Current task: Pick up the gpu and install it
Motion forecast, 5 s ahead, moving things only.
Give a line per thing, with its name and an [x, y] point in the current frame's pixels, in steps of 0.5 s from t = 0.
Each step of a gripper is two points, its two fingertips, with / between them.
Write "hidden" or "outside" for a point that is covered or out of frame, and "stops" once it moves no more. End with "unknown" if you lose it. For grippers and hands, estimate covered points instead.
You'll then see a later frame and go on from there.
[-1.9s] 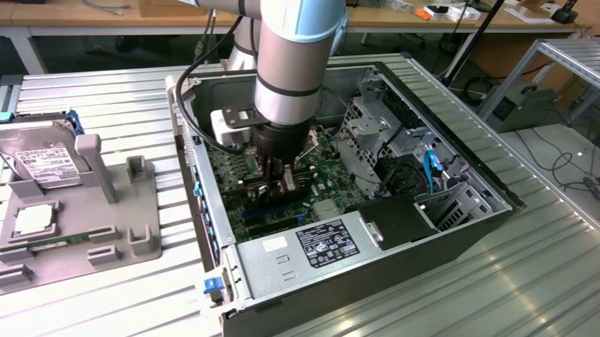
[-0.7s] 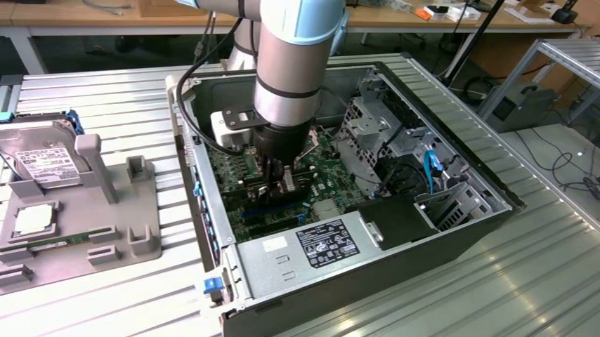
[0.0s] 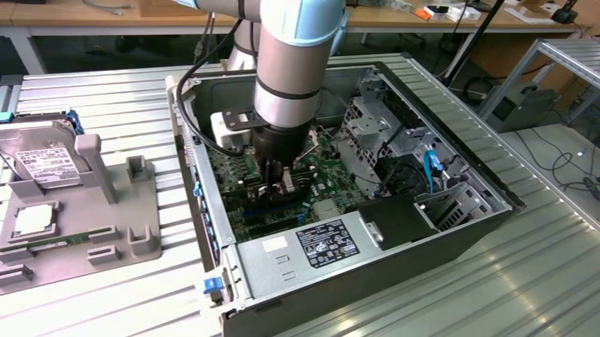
gripper: [266, 189]/[272, 203] [267, 182]/[273, 196] [268, 170]/[274, 184] [271, 166]/[271, 166] [272, 165]/[272, 165] [273, 165]/[273, 165] [273, 164]/[273, 165] [269, 167]/[269, 168] [262, 172]/[263, 172] [256, 179]/[256, 180] [253, 184]/[253, 184]

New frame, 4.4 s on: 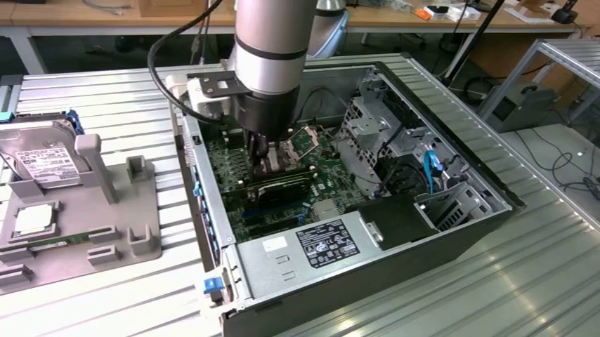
gripper: [257, 178]/[257, 178] [253, 184]/[253, 184] [252, 184]/[252, 184] [249, 186]/[249, 186] [249, 189]/[249, 189] [249, 191]/[249, 192] [249, 192]/[249, 192] [248, 189]/[249, 189] [248, 189]/[248, 189] [248, 190]/[248, 190] [249, 184]/[249, 185]

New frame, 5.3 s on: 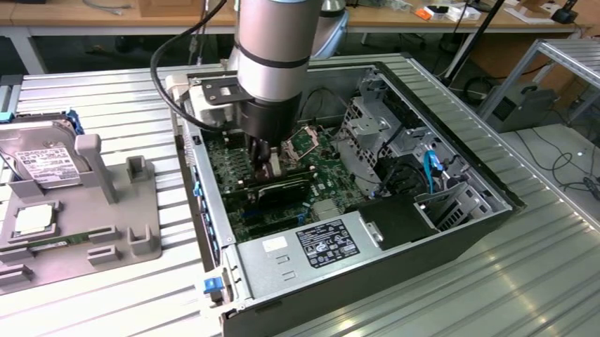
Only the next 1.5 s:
gripper: [256, 182]/[256, 182] [272, 176]/[272, 176] [277, 164]/[277, 164] [278, 160]/[278, 160]

